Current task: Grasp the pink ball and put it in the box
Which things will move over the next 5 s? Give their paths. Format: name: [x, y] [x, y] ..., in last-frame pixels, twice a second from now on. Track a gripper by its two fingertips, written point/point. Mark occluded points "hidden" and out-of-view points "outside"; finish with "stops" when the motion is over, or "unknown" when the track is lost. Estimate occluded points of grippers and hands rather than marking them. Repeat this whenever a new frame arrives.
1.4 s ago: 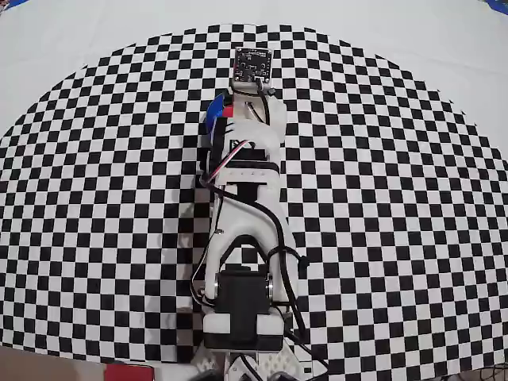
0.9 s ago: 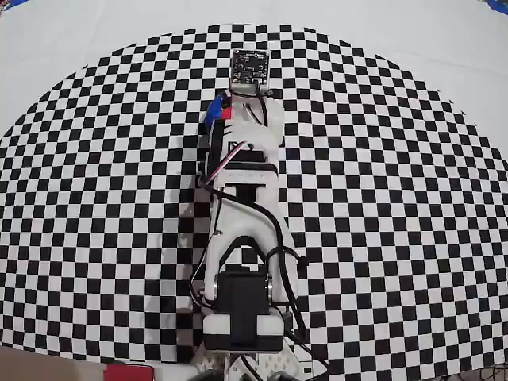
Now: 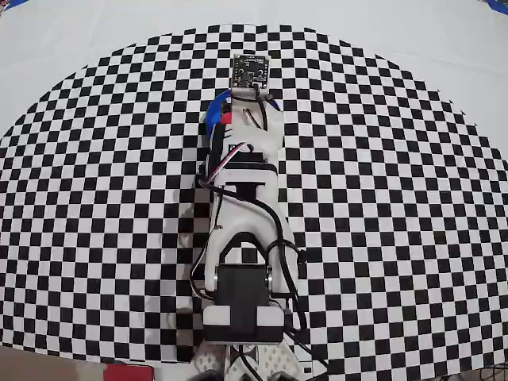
gripper: [263, 76]/[247, 76] [263, 82]/[247, 82] [263, 83]/[247, 83] [263, 83]/[247, 83] [263, 84]/[247, 84] [263, 83]/[247, 84] [263, 82]/[247, 83] [262, 83]/[229, 83] [266, 82]/[232, 81] [267, 62]/[266, 62] [264, 65]/[264, 64]

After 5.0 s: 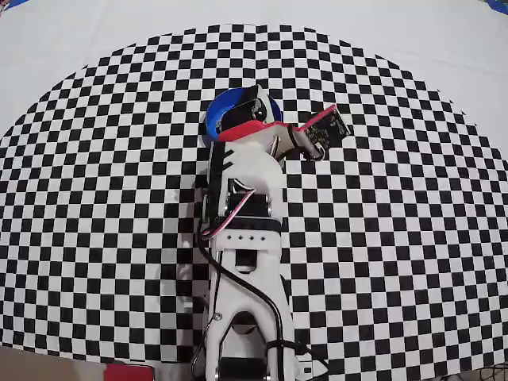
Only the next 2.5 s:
gripper: [264, 65]/[264, 64] [261, 119]/[261, 118] [256, 151]/[256, 150] [252, 176]/[252, 176] [251, 190]/[251, 190] [251, 190]/[251, 190]

